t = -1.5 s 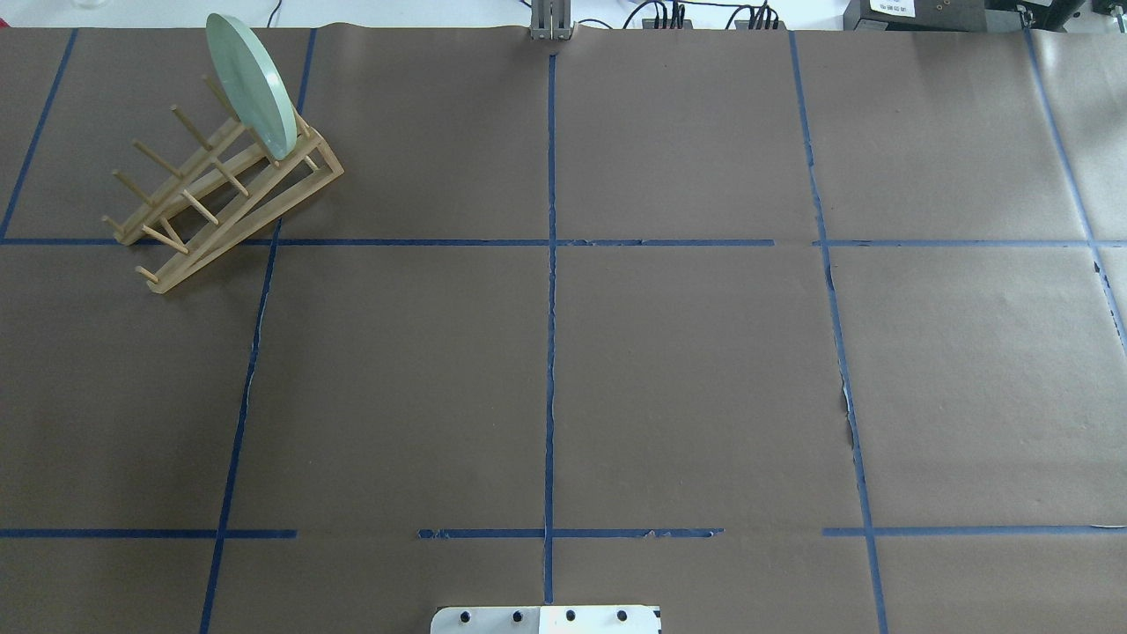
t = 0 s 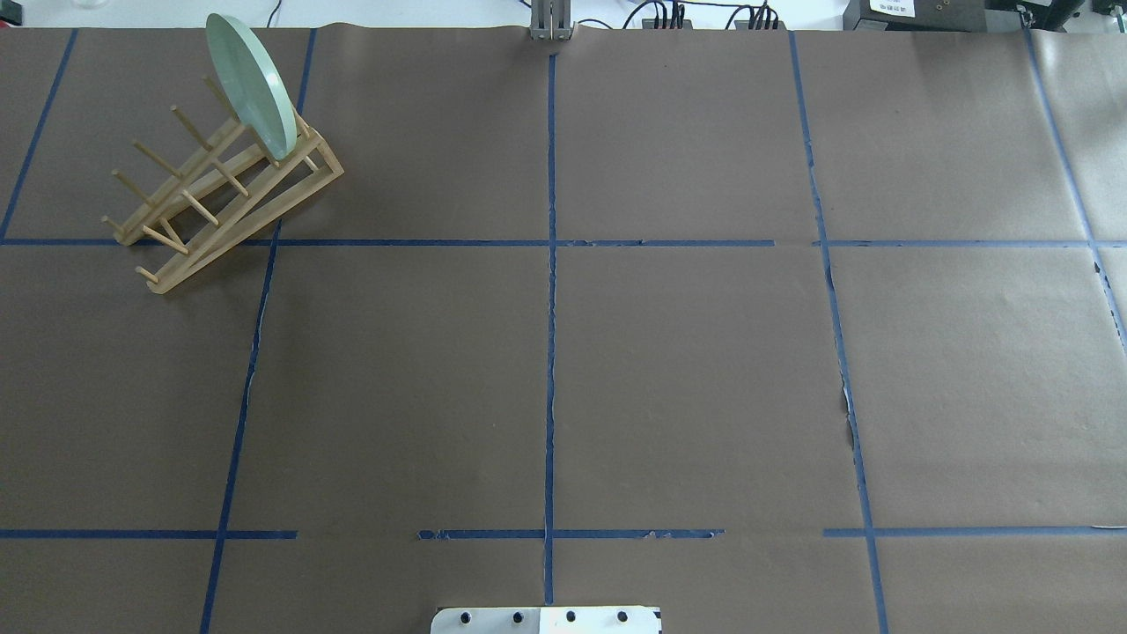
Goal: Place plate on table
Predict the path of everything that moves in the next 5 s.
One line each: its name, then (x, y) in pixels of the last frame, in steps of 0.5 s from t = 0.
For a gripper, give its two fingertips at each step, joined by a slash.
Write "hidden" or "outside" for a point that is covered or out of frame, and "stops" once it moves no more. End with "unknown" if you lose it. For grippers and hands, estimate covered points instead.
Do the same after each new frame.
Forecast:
pale green plate: (252, 85) (252, 85) (252, 85) (252, 85) (242, 65) (247, 43) (339, 116) (408, 255) (407, 334) (405, 352) (405, 352)
black robot gripper: outside outside (205, 51)/(204, 14) (240, 51)/(249, 17) (227, 18)/(236, 5) outside (426, 107)/(435, 100) (444, 213)/(451, 207) (450, 300)/(455, 295) (420, 291)/(431, 280) (352, 222)/(368, 206)

